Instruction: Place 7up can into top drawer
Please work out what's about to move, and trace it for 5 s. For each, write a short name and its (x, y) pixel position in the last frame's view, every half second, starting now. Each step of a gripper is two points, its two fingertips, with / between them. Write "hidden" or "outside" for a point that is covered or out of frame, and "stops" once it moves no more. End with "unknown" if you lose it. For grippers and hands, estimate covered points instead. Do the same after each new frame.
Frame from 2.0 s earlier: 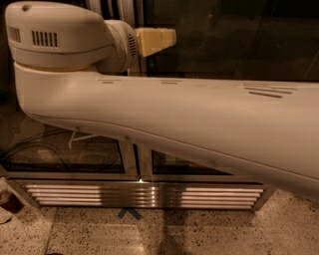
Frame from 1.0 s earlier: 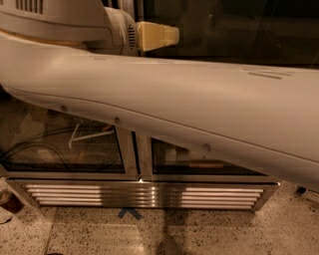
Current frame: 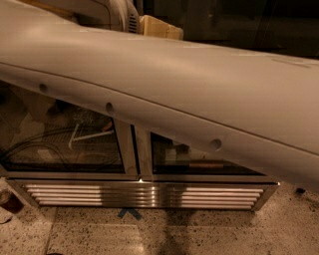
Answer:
robot gripper with yellow fingers: (56, 21)/(182, 36) (54, 17)/(181, 30) (55, 9)/(180, 27) (56, 1)/(178, 24) outside outside outside outside outside outside outside

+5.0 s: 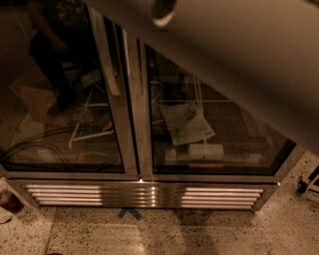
robot gripper with yellow fingers: outside outside (69, 1)/(196, 20) (57, 0)/(191, 2) outside outside outside outside (20, 2)/(158, 6) outside outside

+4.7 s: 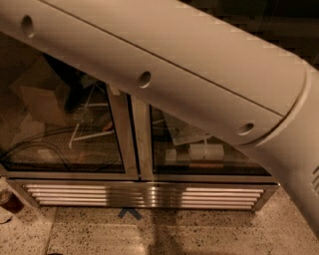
robot gripper with yellow fingers: outside outside outside outside (58, 19)/(160, 62) (68, 21)/(169, 70) (46, 10)/(157, 54) outside outside outside outside

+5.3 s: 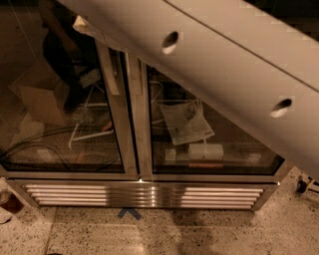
robot gripper with yellow fingers: (74, 26)/(174, 75) (113, 48)/(197, 96) (132, 58)/(211, 104) (142, 62)/(220, 107) (161, 52)/(231, 111) (174, 46)/(236, 114) (171, 48)/(235, 113) (173, 46)/(234, 115) stops

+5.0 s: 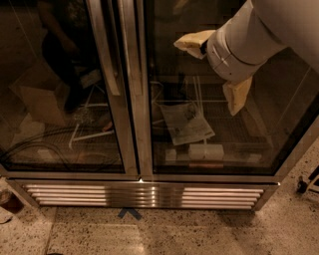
robot gripper with yellow fingers: (174, 44)/(233, 115) (172, 43)/(233, 111) (166, 30)/(227, 98) (164, 33)/(223, 102) (164, 33)/(221, 104) (164, 30)/(219, 104) (164, 28)/(217, 105) (165, 28)/(217, 105) (165, 28)/(217, 106) (164, 30)/(218, 105) (160, 33)/(220, 103)

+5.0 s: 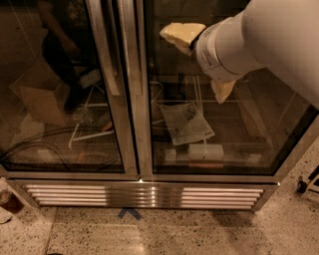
robot gripper with yellow fingers: (160, 33)/(220, 103) (149, 48)/(230, 88) (147, 56)/(235, 78) (146, 65)/(238, 70) (148, 83)/(242, 56) (165, 101)/(235, 37) (176, 108)/(227, 29) (181, 110)/(221, 28) (195, 117)/(209, 26) (216, 122)/(195, 30) (228, 121)/(184, 38)

